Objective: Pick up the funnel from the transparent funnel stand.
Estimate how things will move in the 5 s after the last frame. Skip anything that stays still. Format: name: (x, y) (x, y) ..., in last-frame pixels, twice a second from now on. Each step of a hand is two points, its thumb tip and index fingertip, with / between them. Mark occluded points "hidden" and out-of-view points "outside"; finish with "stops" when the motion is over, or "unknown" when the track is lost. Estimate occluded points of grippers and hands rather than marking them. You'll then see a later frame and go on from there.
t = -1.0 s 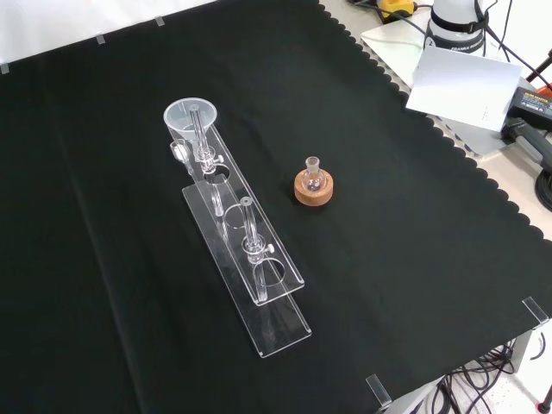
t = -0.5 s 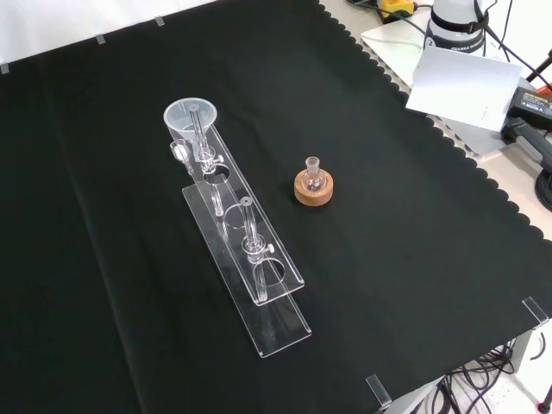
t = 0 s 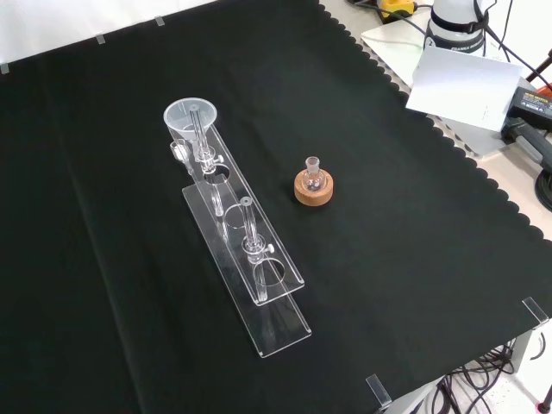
white five-fingered robot hand: outside outside outside outside (238, 85)/(154, 69) (234, 104)/(146, 92) (232, 116)/(143, 107) (230, 122)/(144, 115) (228, 128)/(144, 121) stops

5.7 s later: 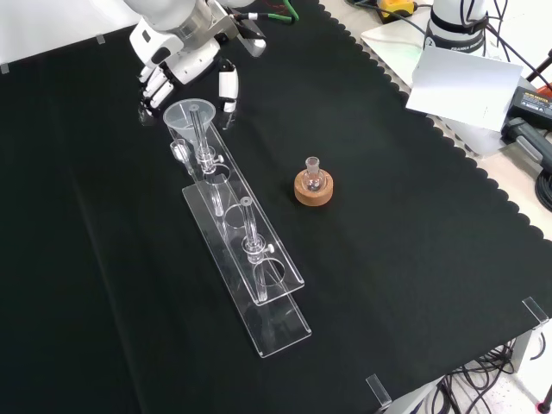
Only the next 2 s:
translucent plastic funnel: (191, 122) (200, 113) (204, 92) (207, 54) (223, 37)
white five-fingered robot hand: (225, 127)/(146, 122) (227, 127)/(161, 122) (228, 112)/(164, 99) (230, 79)/(162, 58) (244, 64)/(178, 41)

